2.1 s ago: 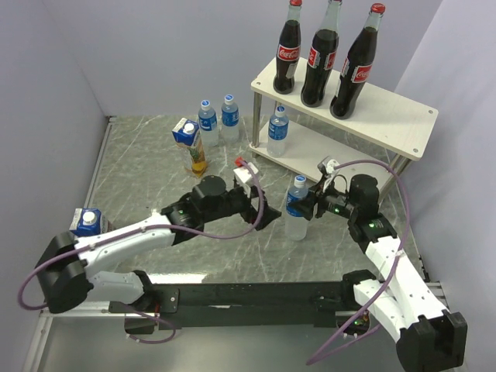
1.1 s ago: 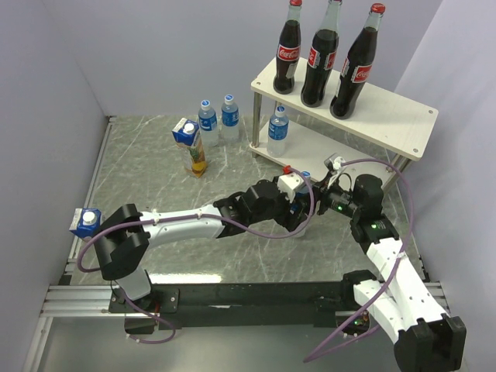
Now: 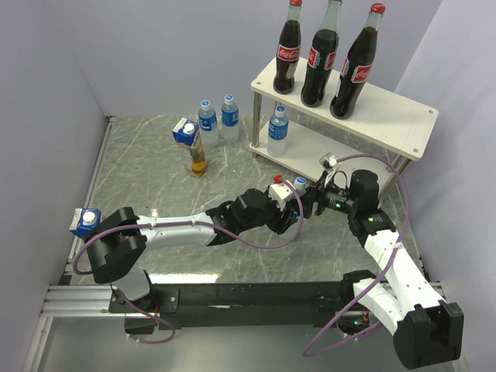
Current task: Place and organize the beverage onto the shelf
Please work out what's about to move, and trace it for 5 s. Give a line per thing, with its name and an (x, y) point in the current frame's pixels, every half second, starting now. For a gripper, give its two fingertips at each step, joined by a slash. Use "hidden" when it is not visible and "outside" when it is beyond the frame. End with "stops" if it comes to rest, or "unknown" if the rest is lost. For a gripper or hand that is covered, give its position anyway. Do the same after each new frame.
water bottle with blue label: (294, 206) (295, 206) (295, 206) (295, 207) (295, 208) (288, 209) (279, 194) (284, 162) (293, 154) (300, 145) (301, 141)
robot's left gripper: (287, 207)/(296, 219) (287, 207)/(296, 219) (288, 206)/(299, 218) (289, 202)/(304, 219) (292, 205)/(302, 217) (283, 212)/(292, 224) (266, 191)/(277, 200) (280, 159)/(292, 166) (287, 152)/(299, 160) (295, 144)/(307, 152) (296, 138)/(307, 146)
robot's right gripper: (286, 203)/(296, 193) (286, 203)/(295, 194) (287, 202)/(297, 193) (286, 204)/(294, 195) (288, 204)/(296, 195) (294, 205)/(303, 185) (304, 196)/(317, 177) (312, 186)/(330, 170) stops

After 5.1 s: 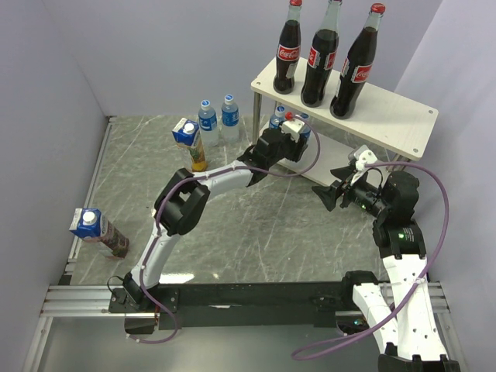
robot's left gripper: (296, 137)/(307, 145) (295, 136)/(307, 144) (294, 134)/(308, 145) (292, 125)/(312, 139) (285, 127)/(306, 144) (265, 132)/(288, 150) (215, 142)/(242, 159) (172, 162)/(203, 175) (157, 163)/(190, 173) (164, 133)/(193, 137) (192, 96)/(215, 96)
robot's right gripper: (313, 186)/(330, 171) (313, 186)/(330, 171) (313, 186)/(330, 170) (313, 186)/(330, 170) (312, 187)/(330, 170) (310, 190)/(326, 173) (301, 199)/(312, 180) (246, 175)/(254, 157) (215, 141)/(228, 127) (247, 197)/(254, 177) (279, 198)/(286, 179)

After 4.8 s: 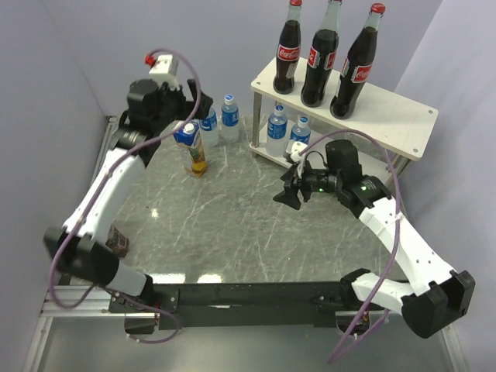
water bottle with blue label: (208, 124) (208, 124) (208, 124) (209, 125) (215, 130) (227, 143) (250, 177) (263, 202) stops
robot's left gripper: (186, 99)/(211, 100) (196, 97)/(215, 96) (197, 103)/(213, 103) (203, 107)/(211, 108) (212, 111)/(219, 112) (222, 119)/(229, 121) (254, 164)/(260, 169) (263, 183)/(268, 188) (251, 159)/(271, 177) (217, 189)/(240, 204) (220, 201)/(241, 216)
robot's right gripper: (273, 199)/(280, 180) (282, 196)/(290, 177) (282, 197)/(290, 177) (282, 197)/(290, 177) (282, 197)/(290, 177) (285, 195)/(293, 175) (284, 203)/(291, 182) (284, 205)/(290, 184) (282, 205)/(287, 185) (263, 197)/(276, 180) (257, 193)/(268, 183)

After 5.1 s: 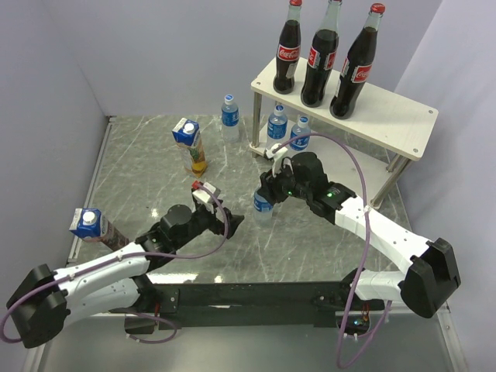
water bottle with blue label: (263, 203) (268, 205) (272, 206) (277, 207) (279, 208) (284, 210) (302, 194) (317, 170) (324, 159) (325, 154) (325, 152)
robot's left gripper: (222, 201)/(243, 216) (247, 201)/(265, 218) (267, 196)/(284, 213) (273, 195)/(288, 214) (279, 200)/(288, 212) (279, 206)/(288, 218) (298, 188)/(308, 199) (315, 162)/(325, 172) (320, 151)/(331, 161) (321, 144)/(332, 153) (321, 144)/(332, 154)
robot's right gripper: (258, 192)/(266, 183) (264, 194)/(271, 188) (271, 196)/(278, 189) (277, 193)/(283, 187) (280, 192)/(286, 186) (292, 179)/(310, 161) (326, 152)/(352, 145) (346, 142)/(375, 141) stops

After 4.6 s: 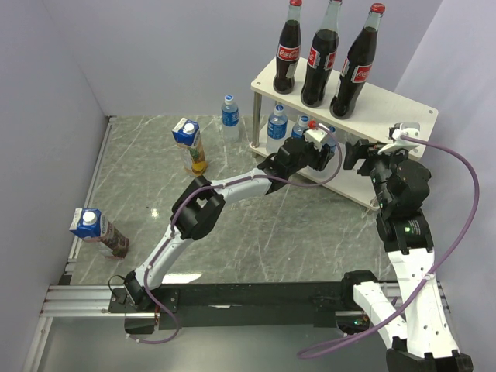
water bottle with blue label: (230, 119) (230, 119) (230, 119) (230, 119) (230, 119) (230, 119) (230, 119) (230, 119) (231, 128) (236, 156) (259, 197)
robot's left gripper: (321, 144)/(332, 153) (320, 144)/(333, 155) (323, 130)/(341, 145) (302, 146)/(320, 163) (252, 133)/(274, 144) (220, 105)/(240, 105) (223, 103)/(239, 103) (224, 100)/(237, 101) (225, 105)/(232, 105) (239, 136)/(246, 139) (270, 190)/(275, 196)
robot's right gripper: (349, 142)/(377, 142) (348, 142)/(377, 143) (347, 143)/(376, 143) (332, 154)/(359, 146) (314, 175)/(333, 158) (306, 186)/(320, 168) stops

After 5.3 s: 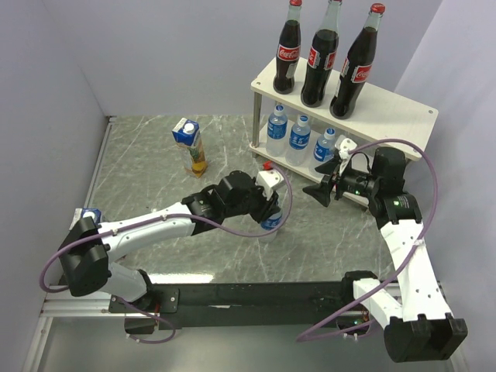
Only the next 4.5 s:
water bottle with blue label: (270, 219) (272, 218) (271, 218) (270, 219) (269, 219) (268, 220) (269, 221) (272, 219) (276, 216) (280, 214)
robot's left gripper: (274, 201)/(279, 208) (266, 189)/(283, 208) (238, 200)/(258, 220) (229, 212)/(249, 229) (234, 213)/(253, 230) (237, 213)/(256, 231) (243, 216)/(260, 235) (267, 205)/(284, 227) (274, 206)/(287, 225) (277, 204)/(290, 223)
robot's right gripper: (303, 188)/(315, 169) (299, 192)/(309, 173) (273, 202)/(283, 182) (264, 200)/(275, 183) (265, 205)/(273, 186) (268, 211)/(274, 195) (267, 209)/(269, 201) (271, 211)/(274, 202) (276, 206)/(280, 197) (280, 202)/(284, 194)

